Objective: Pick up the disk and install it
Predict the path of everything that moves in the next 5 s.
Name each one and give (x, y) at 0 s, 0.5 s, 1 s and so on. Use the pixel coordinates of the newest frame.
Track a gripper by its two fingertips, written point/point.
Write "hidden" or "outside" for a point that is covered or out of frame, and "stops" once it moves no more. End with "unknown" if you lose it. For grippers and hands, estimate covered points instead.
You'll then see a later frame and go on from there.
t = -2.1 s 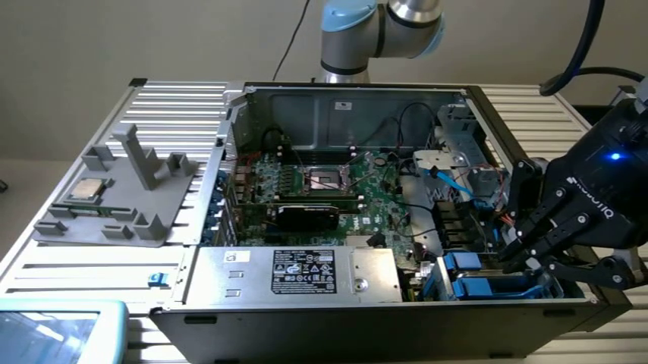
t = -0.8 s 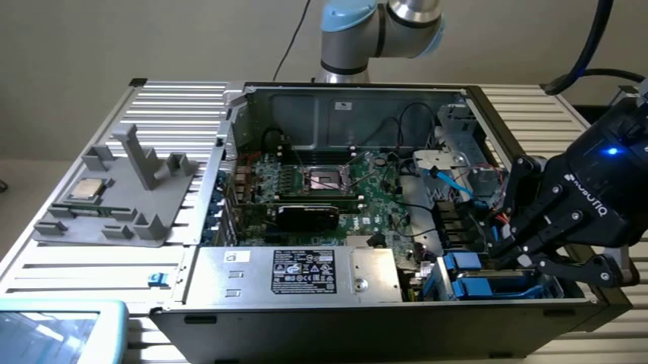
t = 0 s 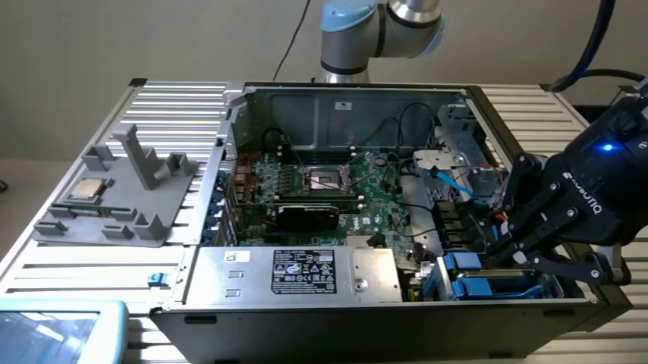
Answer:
black disk drive: (474, 259) (472, 258) (471, 258) (477, 257) (486, 257) stops
gripper: (498, 263)/(496, 257) (493, 261)/(491, 256) (494, 261)/(491, 256) (500, 259)/(498, 254) (513, 258)/(511, 252) (519, 260)/(517, 255) (519, 261)/(517, 255) (519, 261)/(517, 255) (518, 258)/(515, 253) (514, 255)/(512, 250) (513, 255)/(510, 250)

